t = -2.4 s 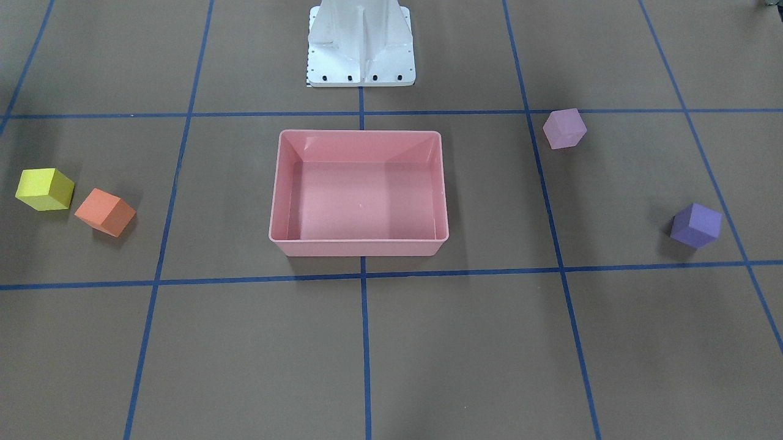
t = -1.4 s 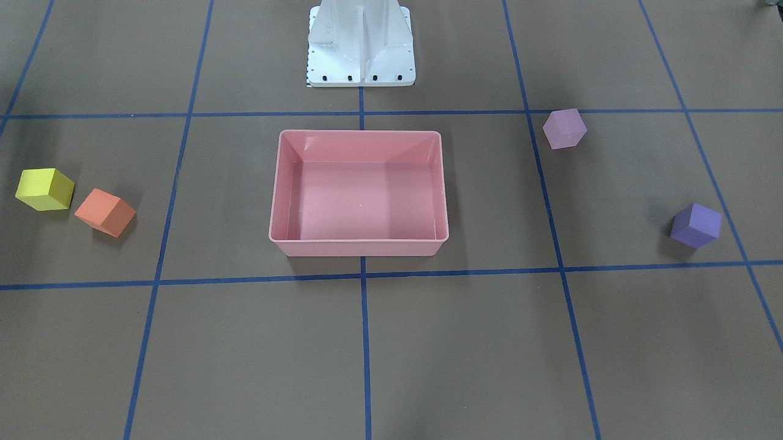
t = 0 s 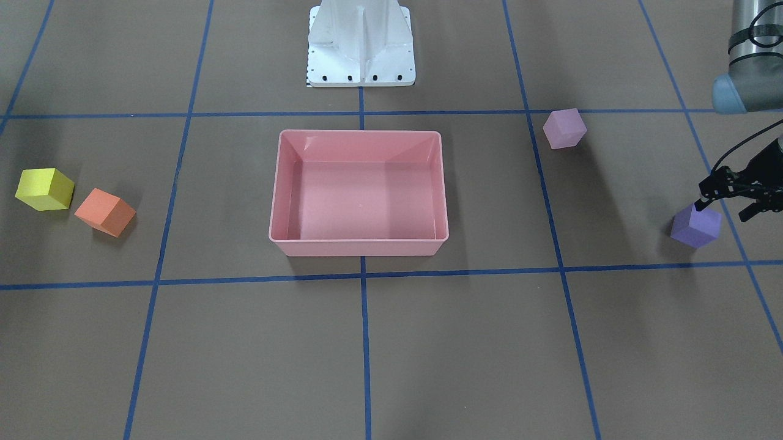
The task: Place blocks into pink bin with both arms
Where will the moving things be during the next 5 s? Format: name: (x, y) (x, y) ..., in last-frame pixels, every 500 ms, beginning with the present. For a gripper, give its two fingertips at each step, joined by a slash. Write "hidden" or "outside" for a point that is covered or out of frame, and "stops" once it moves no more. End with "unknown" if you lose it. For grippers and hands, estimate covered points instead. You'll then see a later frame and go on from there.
purple block: (696, 225) (696, 225) (695, 225) (693, 226) (695, 215) (625, 195) (527, 172) (430, 148) (384, 142) (372, 147) (370, 149)
robot's left gripper: (740, 219)/(698, 209) (734, 226)/(691, 217) (725, 227)/(684, 218) (713, 225)/(674, 217) (704, 216)/(681, 210) (672, 189)/(649, 187) (525, 160)/(503, 160) (417, 138)/(391, 140) (390, 140)/(364, 142) (379, 144)/(353, 147) (378, 145)/(352, 148)
robot's right gripper: outside outside outside outside outside outside outside (10, 208)/outside (81, 202)/(37, 234) (112, 199)/(72, 233) (117, 202)/(77, 234)

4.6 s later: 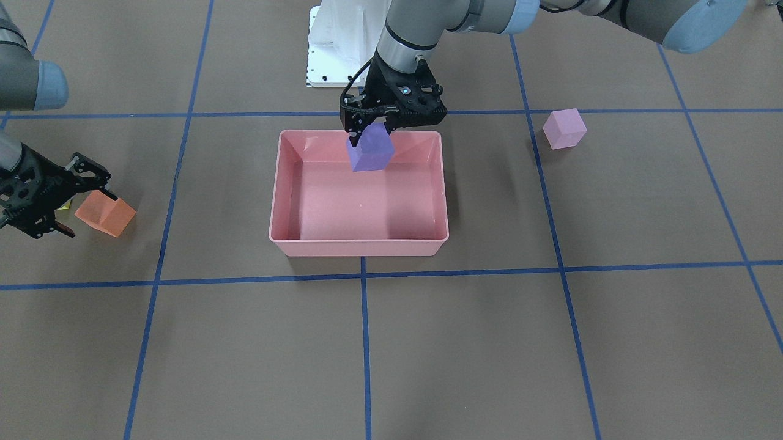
purple block: (371, 148) (370, 149) (370, 149) (370, 150) (361, 162) (350, 175) (334, 187) (318, 196) stops
orange block: (105, 213) (104, 214) (103, 216) (102, 217) (103, 215) (106, 213) (99, 208) (101, 201) (175, 184) (250, 168) (321, 152)
robot's left gripper: (379, 144)/(353, 147) (378, 146)/(352, 148) (378, 146)/(352, 148) (378, 147)/(352, 150) (377, 149)/(352, 151) (379, 147)/(348, 150) (385, 142)/(341, 145) (422, 159)/(376, 158) (503, 170)/(457, 166) (580, 152)/(535, 150) (612, 134)/(567, 136)
robot's right gripper: (113, 200)/(74, 233) (117, 202)/(77, 234) (119, 201)/(81, 232) (123, 201)/(86, 231) (123, 198)/(87, 228) (118, 201)/(90, 223) (113, 197)/(89, 218) (104, 189)/(78, 210) (157, 174)/(130, 190) (265, 157)/(237, 172) (340, 146)/(309, 157)

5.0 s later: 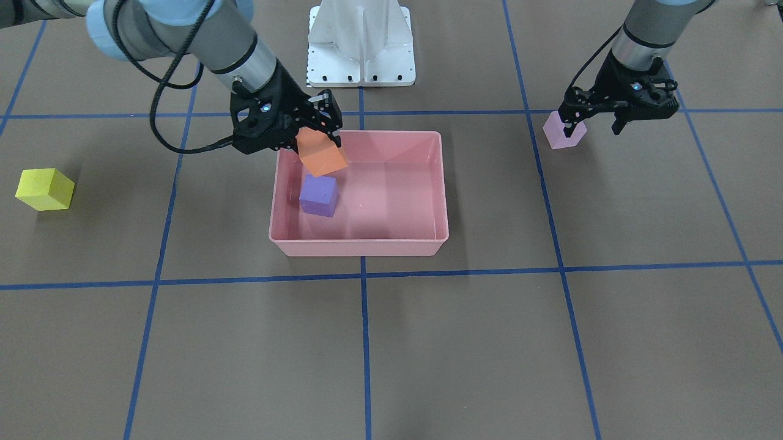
orange block: (321, 152) (339, 160) (358, 168) (364, 173) (366, 176) (370, 177) (374, 180) (381, 187) (388, 193) stops
pink block: (564, 128) (564, 128) (564, 128) (564, 128) (564, 129) (563, 129) (563, 127) (563, 119) (562, 112) (509, 121) (456, 133)
robot's left gripper: (611, 134)/(566, 136) (611, 131)/(568, 138) (602, 127)/(562, 134) (596, 124)/(557, 130) (588, 124)/(550, 129) (584, 125)/(546, 130) (574, 129)/(551, 132) (569, 120)/(545, 122) (576, 110)/(553, 111) (532, 117)/(511, 117) (468, 132)/(446, 133)
robot's right gripper: (338, 147)/(307, 157) (366, 151)/(336, 160) (377, 163)/(348, 172) (380, 170)/(351, 179) (382, 171)/(353, 179) (384, 172)/(356, 181) (390, 173)/(359, 181) (404, 164)/(360, 176) (386, 172)/(340, 182) (321, 179)/(272, 185) (225, 209)/(172, 217)

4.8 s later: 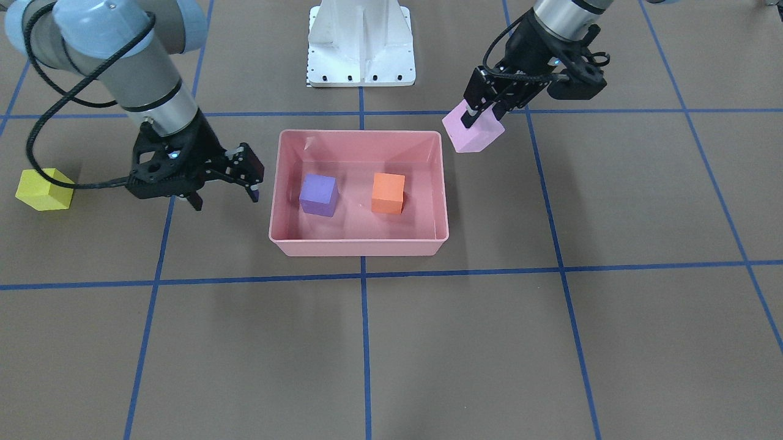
pink block: (473, 127) (421, 145) (404, 157) (392, 167) (384, 175) stops
robot's left gripper: (487, 127)/(466, 128) (433, 145)/(410, 147) (402, 165)/(379, 168) (397, 172)/(374, 176) stops
robot's right gripper: (258, 200)/(206, 208) (158, 225)/(105, 228) (73, 233)/(20, 231) (39, 216)/outside (32, 203)/outside (49, 194)/outside (49, 187)/outside (56, 186)/(7, 188) (62, 185)/(14, 187) (68, 184)/(21, 187) (65, 188)/(34, 190)

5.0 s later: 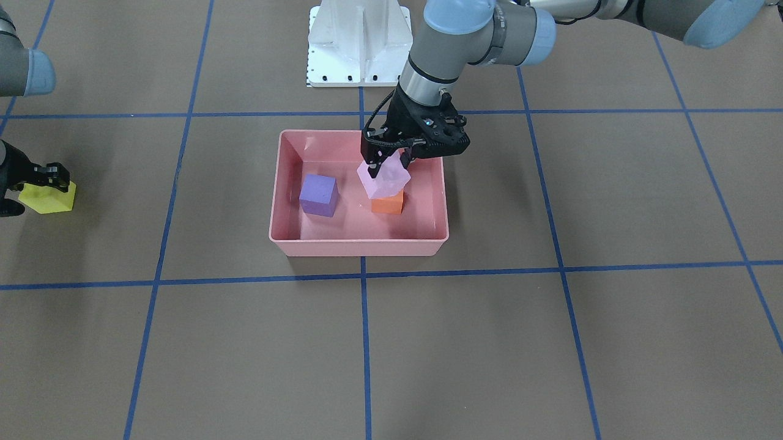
pink block: (384, 175) (353, 209) stops
yellow block: (48, 193) (43, 195) (38, 204) (48, 209) (142, 191) (236, 173) (328, 155) (341, 161) (353, 167) stops
robot's left gripper: (397, 175)/(372, 178) (408, 172)/(365, 176) (433, 182)/(388, 183) (527, 190)/(483, 192) (664, 203)/(613, 204) (767, 214)/(714, 216) outside/(742, 218) outside/(758, 215) outside/(764, 208) outside/(776, 204) outside
robot's right gripper: (65, 188)/(34, 190) (63, 189)/(31, 192) (39, 193)/(9, 197) (61, 203)/(26, 207) (194, 189)/(158, 192) (310, 167)/(278, 170) (345, 151)/(315, 154) (358, 145)/(323, 149) (358, 148)/(310, 153) (267, 196)/(214, 199) (93, 224)/(32, 234)

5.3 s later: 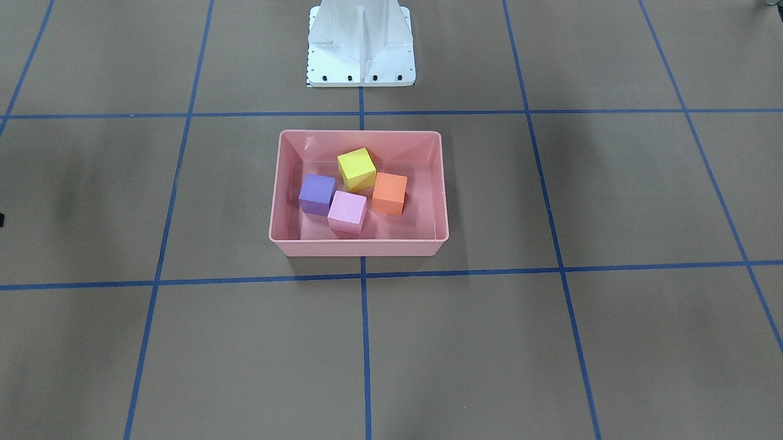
robot's right gripper: (6, 223)/outside outside outside outside outside outside outside outside outside stops

